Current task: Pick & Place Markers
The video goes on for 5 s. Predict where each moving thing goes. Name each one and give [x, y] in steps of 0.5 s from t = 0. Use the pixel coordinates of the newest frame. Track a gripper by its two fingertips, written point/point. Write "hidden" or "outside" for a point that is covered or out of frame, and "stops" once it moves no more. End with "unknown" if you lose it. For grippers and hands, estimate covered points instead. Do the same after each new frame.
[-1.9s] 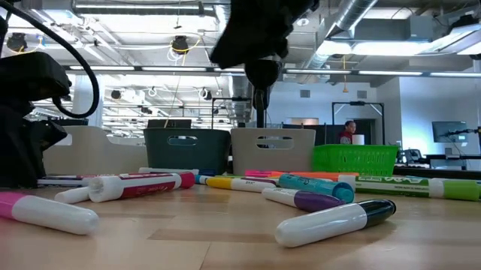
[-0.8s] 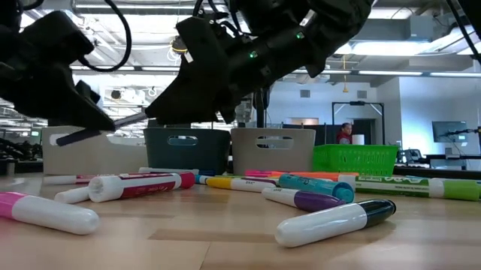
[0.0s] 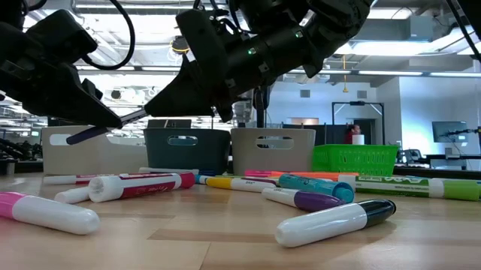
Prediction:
thin purple-capped marker: [123, 121] [140, 130] [231, 126] [304, 122] hidden hidden hidden hidden hidden hidden hidden
thin red-capped marker: [98, 179] [98, 179] [98, 179] [98, 179] [98, 179] [98, 179] [98, 179] [98, 179] [119, 137] [130, 111] [132, 103]
robot's left gripper: [122, 125]/[120, 124] [128, 119]/[123, 118] [129, 117]/[124, 115] [131, 118]/[127, 116] [135, 116]/[132, 114] [127, 124]/[122, 121] [106, 161]/[102, 160] [98, 189]/[95, 191] [115, 145]/[114, 145] [126, 115]/[125, 114] [131, 105]/[130, 104]
robot's right gripper: [149, 110]/[150, 111] [163, 116]/[165, 117] [290, 66]/[292, 67] [302, 96]/[304, 97] [284, 149]/[287, 149] [276, 149]/[281, 149] [253, 87]/[257, 88] [209, 89]/[220, 95] [157, 94]/[166, 101] [146, 95]/[154, 102] [149, 97]/[153, 101]

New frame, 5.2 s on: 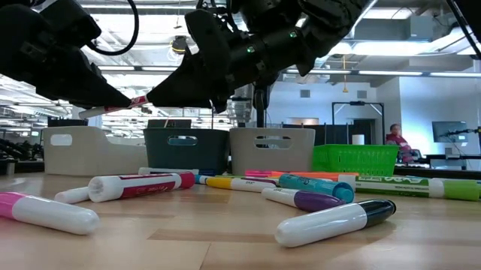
thin red-capped marker: [132, 103] [135, 103] [220, 86] [275, 136] hidden hidden hidden hidden hidden hidden hidden
thin green-capped marker: [99, 191] [99, 191] [99, 191] [99, 191] [99, 191] [99, 191] [99, 191] [105, 191] [128, 188] [141, 180] [156, 154]
thick red Expo marker: [141, 185] [141, 185] [141, 185] [141, 185] [141, 185] [141, 185] [141, 185] [144, 185] [174, 187] [198, 188] [204, 188]
robot's left gripper: [131, 105]/[130, 104] [133, 105]/[130, 103] [139, 101]/[137, 98] [139, 101]/[137, 98] [139, 100]/[137, 97] [125, 104]/[118, 100] [128, 112]/[111, 110] [143, 178]/[103, 187] [123, 197]/[100, 198] [119, 195]/[114, 195] [149, 150]/[145, 151]
robot's right gripper: [149, 97]/[152, 100] [150, 98]/[152, 100] [225, 82]/[227, 83] [281, 123]/[284, 123] [279, 156]/[285, 155] [258, 122]/[266, 120] [237, 90]/[244, 91] [240, 92]/[247, 92] [240, 92]/[247, 92] [224, 93]/[232, 94] [174, 138]/[183, 140]

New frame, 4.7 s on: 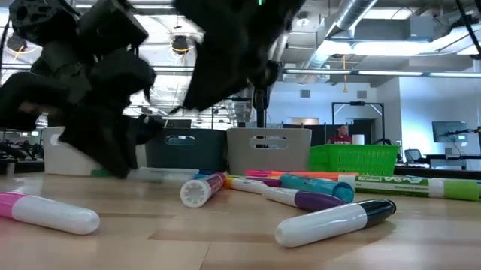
thin green-capped marker: [143, 175] [165, 141] [172, 135] [208, 119] [269, 107] [284, 130] hidden hidden hidden hidden hidden
white marker with pink cap: [36, 211] [36, 211] [36, 211] [36, 211] [36, 211] [36, 211] [36, 211] [36, 211] [36, 211] [37, 212] [62, 180]
thick red Expo marker: [204, 188] [204, 188] [204, 188] [204, 188] [204, 188] [204, 188] [204, 188] [197, 188] [181, 189] [156, 189] [122, 188]
robot's left gripper: [132, 177]/[126, 177] [156, 144]/[153, 144] [163, 137]/[160, 137] [177, 128]/[172, 128] [166, 107]/[157, 103] [134, 98]/[118, 91] [124, 95]/[106, 88] [96, 110]/[67, 101] [63, 166]/outside [58, 206]/outside [53, 199]/[52, 199]
robot's right gripper: [186, 111]/[195, 112] [172, 142]/[182, 144] [176, 144]/[180, 145] [207, 133]/[209, 133] [285, 104]/[287, 104] [286, 149]/[289, 148] [281, 151]/[290, 147] [280, 150]/[288, 146] [243, 141]/[254, 139] [223, 95]/[236, 94] [195, 50]/[210, 55]

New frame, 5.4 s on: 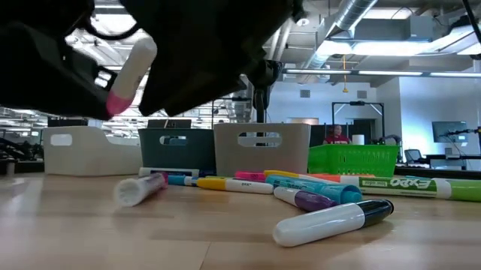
white marker with pink cap: [130, 78] [173, 128] [217, 178] [225, 187] [225, 187] [222, 187] [220, 187] [220, 187] [219, 187] [234, 136] [242, 108]
thick red Expo marker: [141, 188] [126, 188] [111, 187] [103, 187] [135, 188] [151, 189] [123, 188] [109, 188] [142, 188] [119, 188] [106, 188]
robot's left gripper: [110, 114]/[110, 114] [114, 131]/[114, 131] [123, 129]/[122, 129] [194, 127]/[188, 123] [204, 129]/[197, 126] [219, 177]/[213, 179] [203, 129]/[196, 125] [205, 169]/[199, 169] [204, 190]/[200, 192] [221, 131]/[219, 130] [221, 119]/[219, 119]
robot's right gripper: [147, 113]/[168, 114] [138, 102]/[159, 106] [162, 142]/[182, 144] [232, 51]/[244, 61] [245, 49]/[255, 59] [244, 49]/[255, 59] [245, 49]/[255, 59] [310, 39]/[313, 46] [309, 19]/[313, 25] [350, 15]/[350, 18] [316, 17]/[313, 29]

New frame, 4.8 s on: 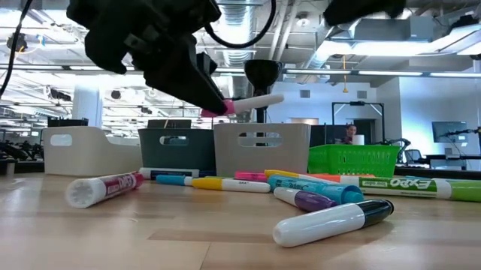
white marker with pink cap: [243, 105] [242, 112] [240, 118] [241, 120] [243, 116] [241, 117] [241, 117] [296, 99] [325, 90] hidden hidden
thick red Expo marker: [104, 187] [109, 188] [114, 188] [119, 188] [129, 188] [130, 188] [112, 188] [122, 188] [122, 188] [118, 188] [122, 188]
robot's left gripper: [225, 111]/[223, 111] [229, 116]/[227, 117] [223, 128]/[222, 129] [226, 123]/[225, 123] [228, 119]/[227, 119] [227, 120]/[226, 121] [230, 117]/[229, 117] [216, 32]/[213, 27] [202, 74]/[201, 70] [200, 77]/[198, 73] [211, 81]/[208, 76]
robot's right gripper: [325, 19]/[327, 25] [288, 56]/[288, 65] [254, 103]/[255, 112] [246, 104]/[248, 110] [249, 116]/[251, 120] [249, 117]/[250, 118] [249, 116]/[250, 117] [277, 81]/[277, 83] [346, 125]/[348, 125] [342, 158]/[346, 158] [339, 158]/[349, 158]

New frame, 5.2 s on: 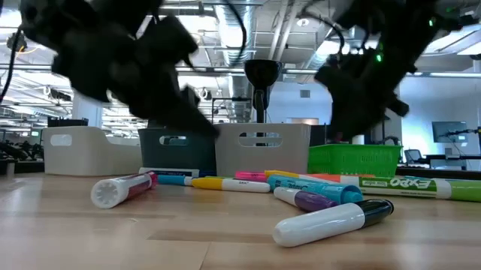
white marker with yellow cap: [231, 184] [231, 184] [233, 185] [238, 176] [244, 145] [247, 103] [250, 103] [251, 103] [252, 102] [267, 99] [286, 97]
robot's left gripper: [218, 134]/[214, 132] [217, 153]/[210, 152] [212, 188]/[205, 190] [213, 186]/[211, 187] [220, 131]/[218, 130] [224, 109]/[222, 107] [226, 107]/[225, 106] stops
robot's right gripper: [327, 138]/[340, 140] [291, 73]/[301, 86] [267, 77]/[275, 89] [262, 70]/[268, 85] [268, 55]/[270, 72] [251, 96]/[255, 109] [242, 89]/[246, 104] [244, 95]/[247, 106] [246, 102]/[248, 109] [245, 103]/[246, 106] [271, 100]/[273, 104]

